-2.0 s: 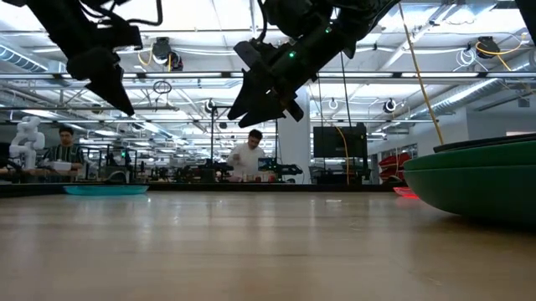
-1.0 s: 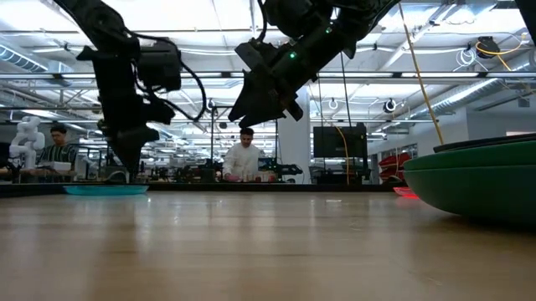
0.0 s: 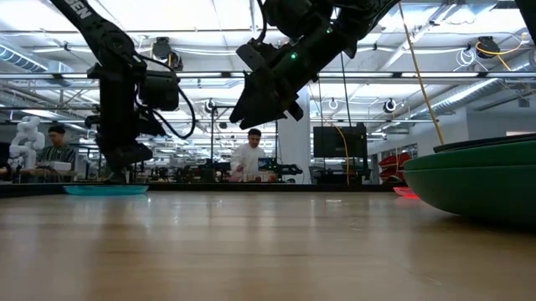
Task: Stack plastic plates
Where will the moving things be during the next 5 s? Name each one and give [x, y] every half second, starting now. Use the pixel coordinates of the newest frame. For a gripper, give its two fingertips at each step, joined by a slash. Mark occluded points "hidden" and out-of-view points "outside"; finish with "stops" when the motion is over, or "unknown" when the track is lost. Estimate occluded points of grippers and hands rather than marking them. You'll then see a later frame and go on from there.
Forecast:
translucent blue plastic plate: [106, 190] [106, 190] [106, 190] [106, 190] [106, 190] [108, 190] [116, 192] [118, 192] [118, 192] [120, 190] [125, 183]
robot's left gripper: [119, 172]/[120, 173] [112, 179]/[114, 180] [113, 182]/[114, 183] [117, 183]/[118, 184] [122, 184]/[123, 185] [125, 187]/[126, 187] [134, 188]/[135, 189] [160, 127]/[160, 126] [168, 63]/[168, 63] [159, 54]/[159, 53] [156, 57]/[157, 57]
robot's right gripper: [231, 120]/[240, 127] [229, 119]/[238, 126] [229, 119]/[238, 125] [229, 119]/[238, 126] [227, 117]/[236, 124] [227, 117]/[236, 124] [242, 133]/[250, 138] [228, 126]/[237, 131] [168, 133]/[178, 136] [162, 152]/[173, 155] [161, 166]/[174, 168]

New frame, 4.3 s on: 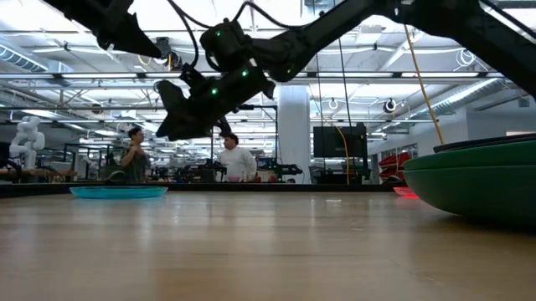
translucent blue plastic plate: [118, 192] [123, 185] [128, 178] [132, 171] [117, 187] [110, 193] [126, 182] [162, 182] [196, 178] [225, 168] [312, 158]
robot's right gripper: [160, 135]/[171, 139] [162, 165]/[173, 166] [160, 183]/[176, 186] [163, 191]/[180, 194] [151, 187]/[164, 191] [155, 186]/[163, 188] [161, 189]/[161, 189] [173, 182]/[173, 182] [198, 181]/[198, 181] [217, 136]/[217, 136] [284, 78]/[284, 78]

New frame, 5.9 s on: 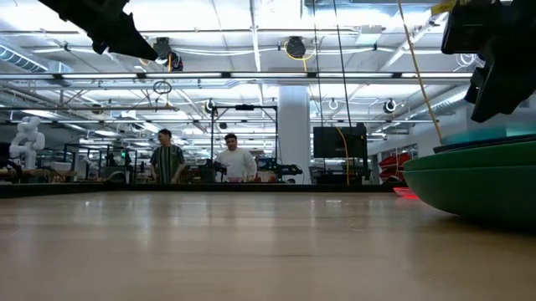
robot's left gripper: [157, 58]/[157, 57] [173, 77]/[174, 76] [205, 111]/[206, 111] [213, 140]/[213, 140] [212, 143]/[212, 143] stops
robot's right gripper: [482, 110]/[480, 114] [448, 101]/[445, 108] [400, 113]/[403, 117] [380, 140]/[384, 141] [383, 160]/[383, 160] [396, 173]/[390, 172] [411, 179]/[399, 178] [407, 179]/[395, 178] [407, 194]/[395, 193] stops

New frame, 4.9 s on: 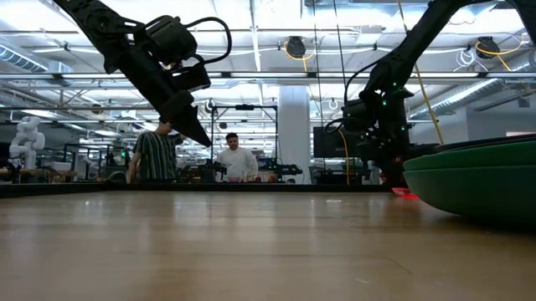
translucent pink plastic plate: [429, 193] [419, 193] [411, 192] [382, 149] [368, 100] [436, 85] [498, 134] [501, 145] hidden hidden hidden
robot's left gripper: [211, 144]/[211, 145] [211, 144]/[211, 145] [211, 144]/[211, 145] [211, 144]/[211, 145] [211, 144]/[211, 145] [206, 148]/[207, 148] [213, 143]/[213, 143] [214, 139]/[214, 139] [195, 94]/[193, 93] [147, 38]/[145, 36] [118, 9]/[116, 7]
robot's right gripper: [405, 196]/[396, 195] [399, 192]/[397, 192] [393, 189]/[393, 189] [369, 160]/[369, 160] [362, 108]/[362, 108] [414, 89]/[414, 89] [511, 120]/[511, 120] [503, 117]/[495, 126] [419, 75]/[408, 84] outside/[394, 3] [431, 26]/[422, 31]

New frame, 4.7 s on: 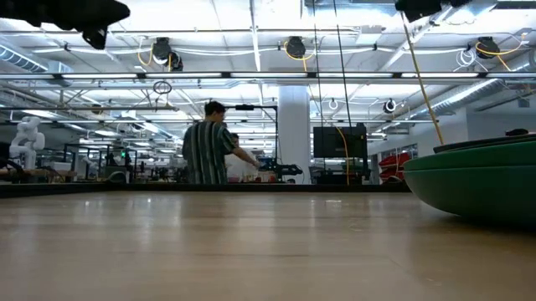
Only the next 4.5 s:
robot's left gripper: [131, 14]/[129, 12] [116, 7]/[114, 5] [129, 34]/[128, 32] [139, 77]/[138, 75] [139, 87]/[139, 86] stops
robot's right gripper: outside [442, 36]/[434, 41] [429, 36]/[423, 40] [425, 69]/[419, 71] [425, 77]/[419, 79] stops

